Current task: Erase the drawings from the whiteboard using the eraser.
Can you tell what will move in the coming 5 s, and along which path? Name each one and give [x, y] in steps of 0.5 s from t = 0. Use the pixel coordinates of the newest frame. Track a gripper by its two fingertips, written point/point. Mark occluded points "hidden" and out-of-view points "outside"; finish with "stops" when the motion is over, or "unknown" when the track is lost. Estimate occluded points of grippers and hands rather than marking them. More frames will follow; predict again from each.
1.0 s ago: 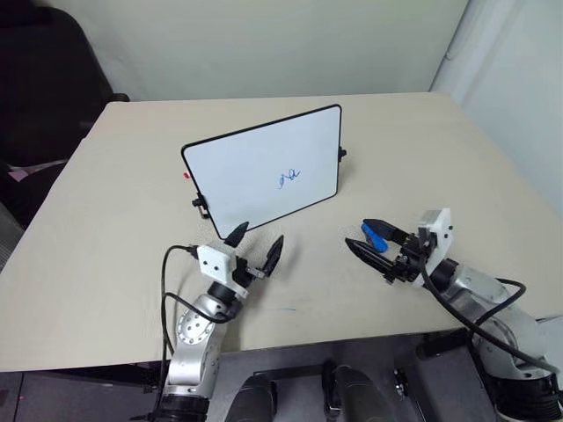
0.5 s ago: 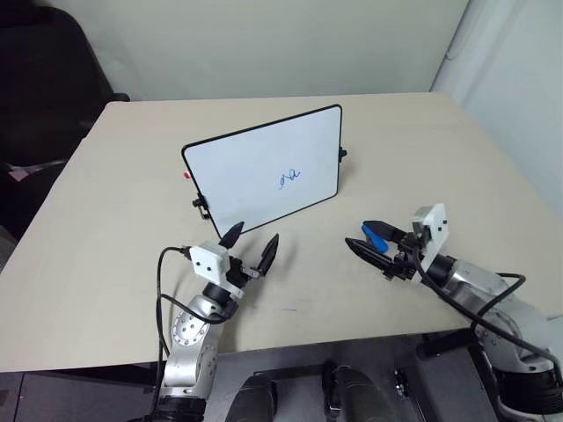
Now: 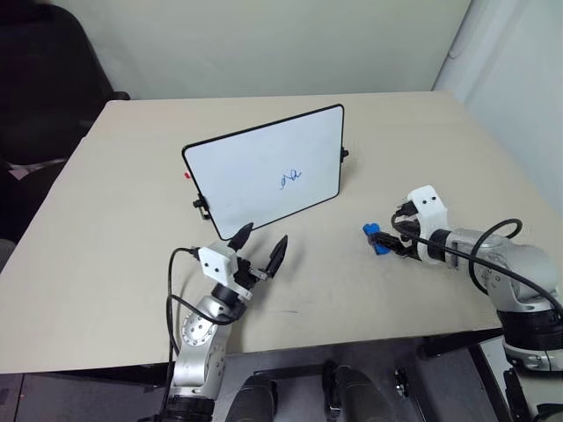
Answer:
blue eraser: [375, 238] [377, 239] [376, 237] [362, 233] [304, 194] [296, 184] [294, 178] [296, 164] [297, 197] [293, 164] [286, 188]
left gripper: [253, 222]/[287, 235] [255, 227]/[289, 238] [252, 228]/[286, 239] [252, 229]/[287, 240] [247, 229]/[281, 240] [245, 228]/[279, 239] stops
right gripper: [369, 235]/[392, 223] [368, 244]/[389, 236] [369, 244]/[383, 238] [362, 241]/[370, 234] [304, 204]/[312, 198] [296, 195]/[305, 188] [295, 189]/[303, 182] [296, 175]/[304, 168] [296, 207]/[305, 200] [291, 177]/[301, 169] [284, 198]/[294, 190]

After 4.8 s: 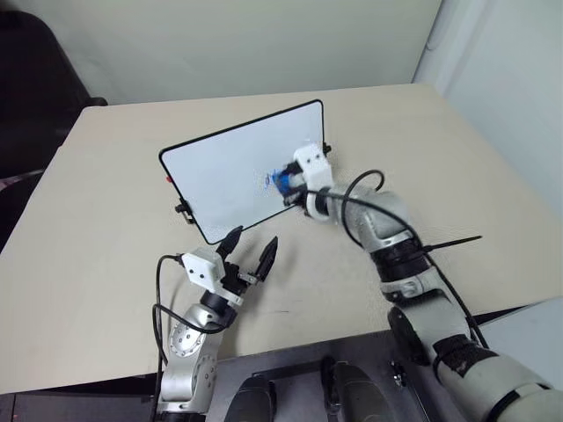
blue eraser: [285, 186] [287, 190] [279, 194] [277, 183] [273, 190] [266, 201] [263, 188] [261, 175] [278, 189] [307, 195] [336, 200]
left gripper: [243, 226]/[277, 236] [241, 226]/[276, 236] [242, 227]/[276, 236] [241, 227]/[276, 236] [242, 227]/[276, 236] [242, 227]/[277, 236] [242, 227]/[277, 237] [242, 228]/[276, 237] [246, 226]/[280, 236] [252, 224]/[285, 234] [257, 222]/[290, 232]
right gripper: [284, 197]/[294, 189] [284, 200]/[294, 193] [276, 203]/[286, 196] [274, 193]/[285, 186] [270, 201]/[281, 193] [264, 212]/[274, 204] [261, 200]/[272, 192] [259, 188]/[269, 179] [275, 202]/[286, 193] [305, 207]/[315, 198] [334, 212]/[345, 204]

